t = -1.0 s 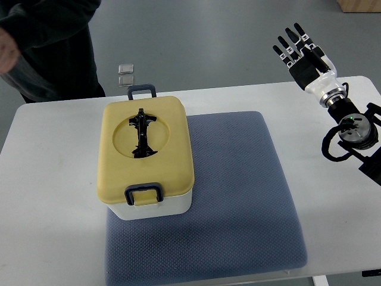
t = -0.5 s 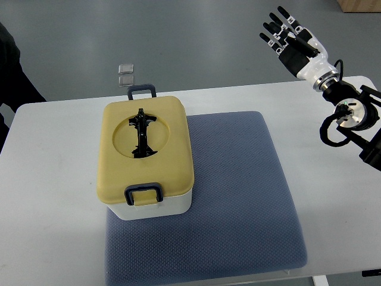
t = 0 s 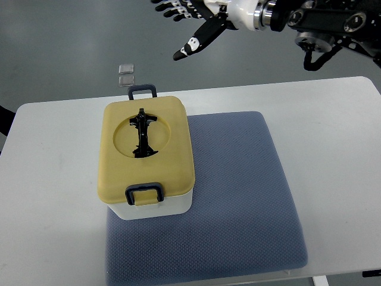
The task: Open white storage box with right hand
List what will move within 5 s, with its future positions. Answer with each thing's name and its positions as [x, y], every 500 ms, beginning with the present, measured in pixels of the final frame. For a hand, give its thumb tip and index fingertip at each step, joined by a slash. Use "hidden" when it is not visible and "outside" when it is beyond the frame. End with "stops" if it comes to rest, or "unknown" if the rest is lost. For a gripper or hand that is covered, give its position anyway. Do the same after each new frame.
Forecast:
yellow lid with black handle: [146, 148] [146, 148] [146, 148] [146, 148] [146, 148] [146, 148] [152, 143] [182, 119] [211, 95] [281, 104] [290, 131]
white and black robot hand: [174, 58]/[153, 1] [170, 85]/[137, 37] [166, 112]/[121, 73] [157, 125]/[108, 87] [148, 126]/[103, 89] [148, 121]/[114, 102] [154, 116]/[128, 105] [183, 91]/[162, 82] [213, 65]/[197, 59] [284, 81]/[271, 75] [294, 112]/[284, 104]

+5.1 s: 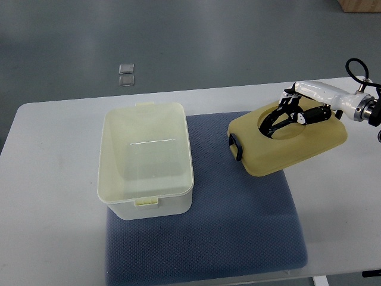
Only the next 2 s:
yellow lid with black handle: [287, 136] [267, 142] [245, 160] stops
white and black robot hand: [292, 117]/[282, 109] [267, 124]/[256, 116] [256, 150]/[233, 117] [273, 144]/[249, 98] outside

